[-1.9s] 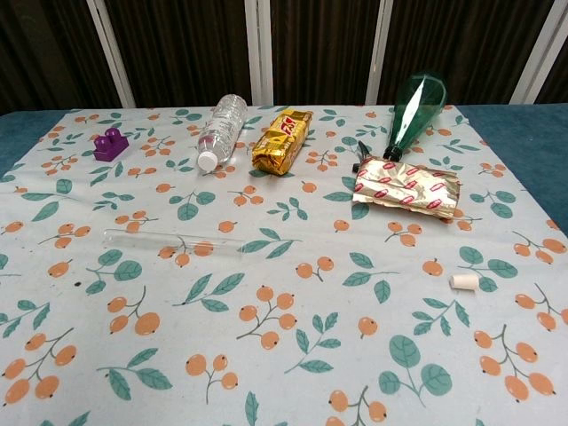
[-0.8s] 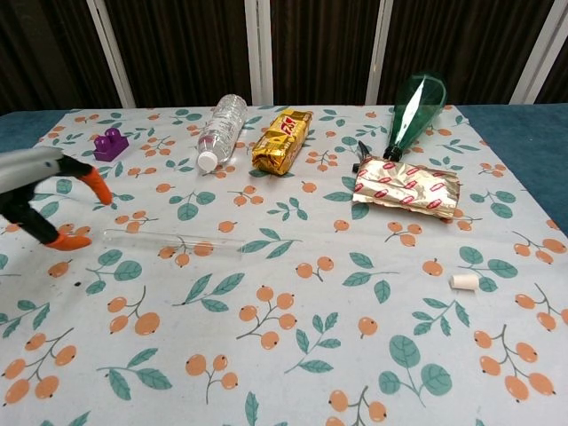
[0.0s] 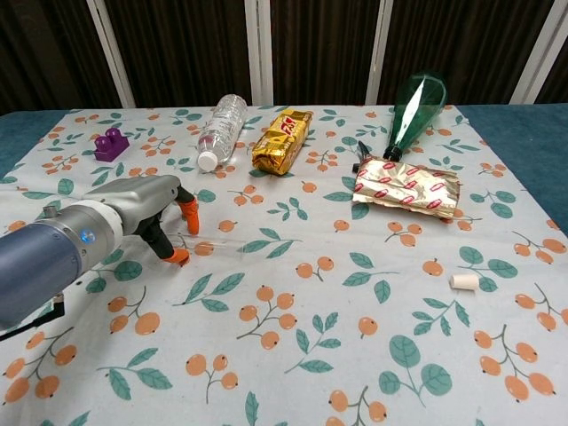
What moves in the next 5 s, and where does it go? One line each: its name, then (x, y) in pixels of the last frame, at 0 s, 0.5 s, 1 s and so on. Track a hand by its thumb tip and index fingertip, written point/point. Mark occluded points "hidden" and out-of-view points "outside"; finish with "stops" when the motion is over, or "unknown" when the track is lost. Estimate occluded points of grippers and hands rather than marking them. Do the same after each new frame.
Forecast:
clear glass test tube: (174, 242) (177, 231) (184, 190) (193, 167) (199, 138) (196, 127) (195, 121) (210, 94) (209, 97) (208, 97) (213, 101)
small white stopper: (464, 281) (464, 281) (464, 281) (464, 281) (464, 281) (464, 281) (464, 281) (464, 281) (464, 281) (464, 280) (463, 265)
left robot hand: (187, 255)/(194, 233) (190, 239)/(195, 226) (193, 200)/(197, 187) (200, 177)/(205, 163) (203, 147)/(209, 135) (201, 136)/(207, 123) (200, 130)/(205, 117) (216, 101)/(221, 90) (214, 105)/(219, 92) (213, 105)/(218, 92) (217, 109)/(224, 97)
right robot hand: outside outside outside outside (527, 272)/(502, 211) (490, 297)/(474, 251) (478, 298)/(468, 258) (463, 296)/(456, 263) (464, 289)/(459, 265) (469, 288)/(464, 270) (470, 272)/(466, 256)

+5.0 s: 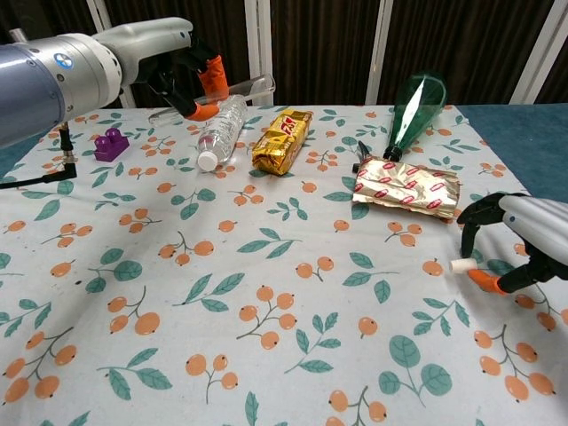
clear glass test tube: (213, 101) (231, 107) (251, 132) (269, 137) (281, 136) (288, 120) (297, 114) (300, 118) (300, 120) (302, 124) (304, 125)
small white stopper: (463, 265) (471, 223) (469, 105) (440, 75) (418, 59) (406, 55) (401, 45) (387, 49) (377, 57) stops
left robot hand: (217, 109)/(224, 97) (235, 115)/(240, 104) (257, 139)/(260, 128) (277, 142)/(278, 131) (290, 140)/(290, 130) (298, 123)/(296, 114) (306, 118)/(304, 108) (309, 120)/(307, 112) (311, 122)/(308, 114) (313, 126)/(310, 117) (314, 127)/(311, 119)
right robot hand: (470, 272)/(466, 256) (477, 231)/(475, 214) (473, 112)/(473, 94) (446, 82)/(443, 64) (424, 66)/(419, 47) (412, 62)/(406, 43) (408, 53)/(401, 33) (394, 56)/(387, 37) (385, 62)/(377, 44) stops

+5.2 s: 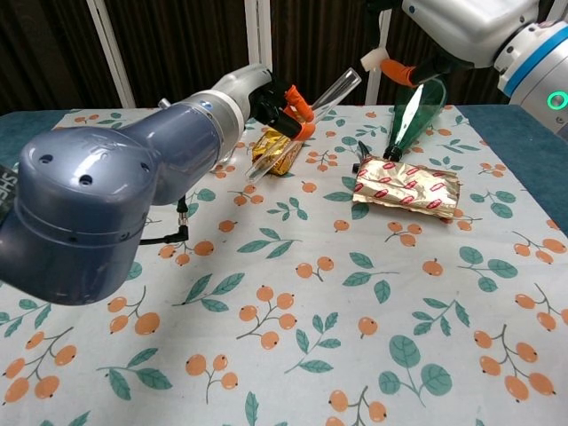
clear glass test tube: (304, 125) (305, 126) (311, 128) (315, 129) (318, 129) (318, 126) (302, 112) (271, 133) (241, 188) (216, 221) (206, 237)
small white stopper: (375, 59) (370, 66) (367, 72) (364, 74) (367, 72) (372, 70) (364, 70) (343, 105) (312, 188) (286, 229) (276, 243)
left robot hand: (314, 127)/(311, 119) (316, 128)/(313, 120) (321, 131)/(318, 123) (326, 133)/(322, 124) (330, 131)/(325, 122) (332, 127)/(328, 118) (314, 116)/(312, 107) (285, 139)/(288, 128) (253, 198)/(258, 186) (227, 229)/(233, 219) (213, 242)/(218, 222)
right robot hand: (382, 65)/(374, 47) (377, 71)/(369, 54) (374, 78)/(365, 61) (370, 79)/(361, 62) (372, 79)/(370, 67) (375, 79)/(385, 75) (409, 77)/(418, 74) (443, 67)/(453, 64) (454, 62)/(465, 58) (462, 67)/(474, 64) (468, 77)/(480, 74)

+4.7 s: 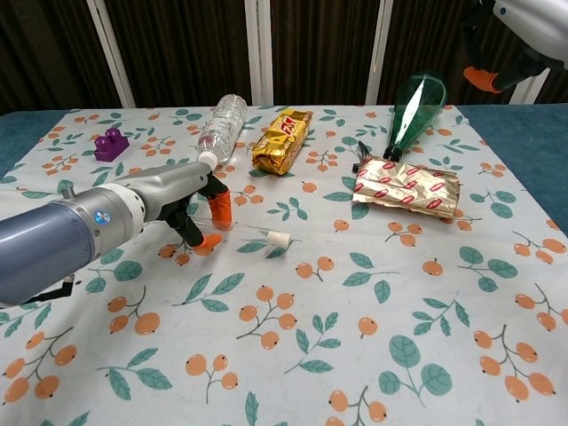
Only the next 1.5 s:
clear glass test tube: (209, 230) (203, 242) stops
left robot hand: (220, 238)/(225, 228) (209, 245)/(213, 217) (113, 173)/(112, 138) (18, 101)/(11, 58)

